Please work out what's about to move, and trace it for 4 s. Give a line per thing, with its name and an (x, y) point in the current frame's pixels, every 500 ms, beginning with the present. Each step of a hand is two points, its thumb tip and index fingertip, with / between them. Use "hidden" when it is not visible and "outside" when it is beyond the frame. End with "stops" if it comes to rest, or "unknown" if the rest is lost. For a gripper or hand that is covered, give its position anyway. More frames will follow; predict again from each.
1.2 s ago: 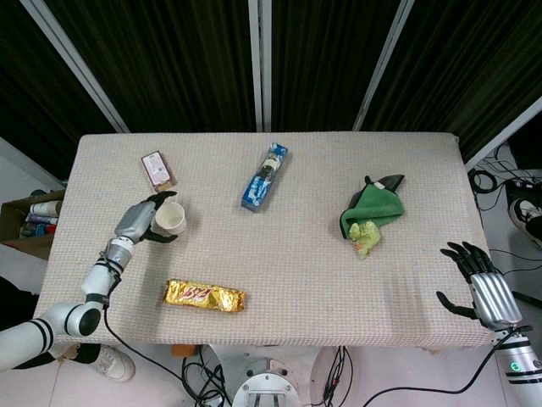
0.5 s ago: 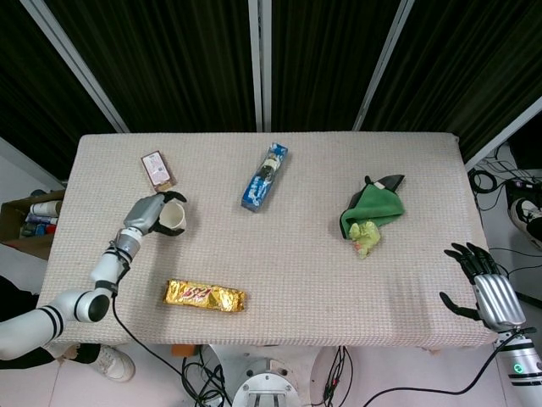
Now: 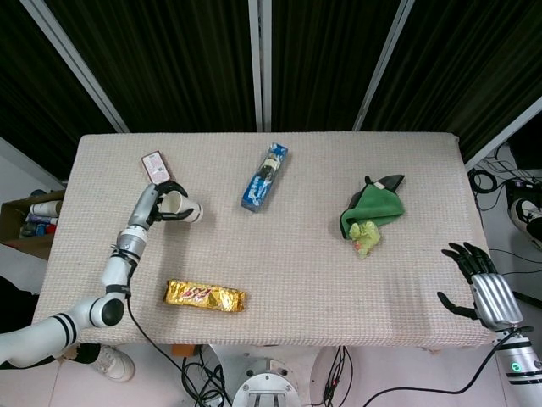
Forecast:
white paper cup: (182, 208) (183, 216) (177, 219) (176, 219) (177, 216) (183, 210) (184, 210) (177, 216) (178, 215)
left robot hand: (193, 210)/(187, 196) (188, 215)/(183, 197) (184, 226)/(183, 198) (186, 231)/(190, 200) (186, 225)/(191, 197) (191, 217)/(188, 190) (194, 214)/(184, 188) (170, 222)/(160, 189) (143, 226)/(135, 188)

